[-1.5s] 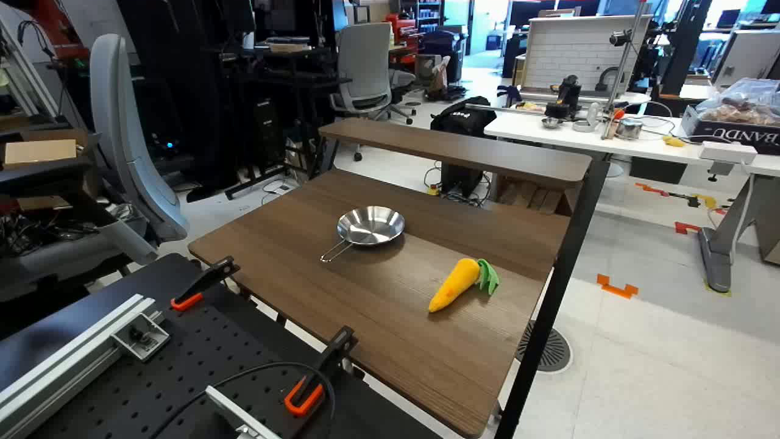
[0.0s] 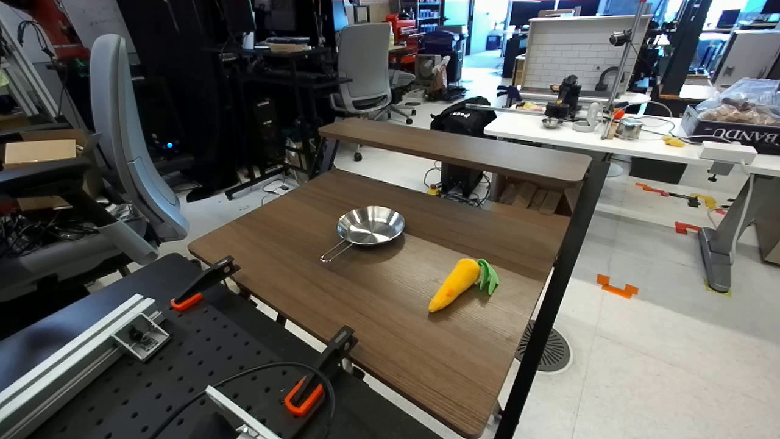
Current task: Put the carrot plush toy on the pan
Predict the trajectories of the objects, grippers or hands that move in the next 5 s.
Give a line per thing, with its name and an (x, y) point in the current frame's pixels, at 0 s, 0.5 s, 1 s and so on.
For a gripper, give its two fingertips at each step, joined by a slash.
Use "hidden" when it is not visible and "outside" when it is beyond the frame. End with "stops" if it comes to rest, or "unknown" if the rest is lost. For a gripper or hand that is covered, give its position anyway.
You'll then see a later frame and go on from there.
gripper: (244, 28)/(195, 31) (243, 37)/(194, 39) (259, 84)/(211, 78) (306, 151)/(260, 133) (364, 205)/(316, 178) (422, 224)/(371, 198) (451, 247)/(401, 222) (471, 258)/(422, 235) (480, 273)/(432, 250) (482, 283)/(436, 262) (476, 288)/(446, 275)

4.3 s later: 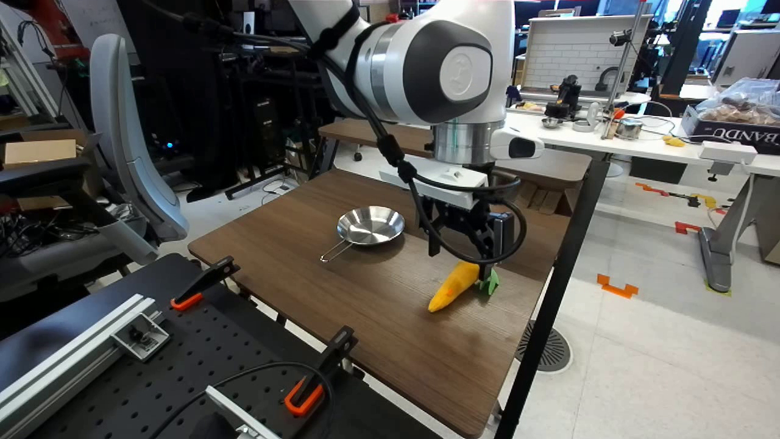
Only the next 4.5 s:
orange carrot plush toy: (463, 282) (462, 282) (465, 280) (465, 249) (443, 204) (402, 180) (377, 182) (377, 196) (378, 210) (378, 220)
gripper: (481, 279)/(435, 257) (481, 287)/(439, 269) (471, 283)/(456, 277) (472, 253)/(466, 251) (448, 194)/(443, 193) (401, 176)/(397, 175) (379, 179)/(374, 179) (372, 185)/(357, 184) (377, 174)/(340, 171) (375, 153)/(334, 150)

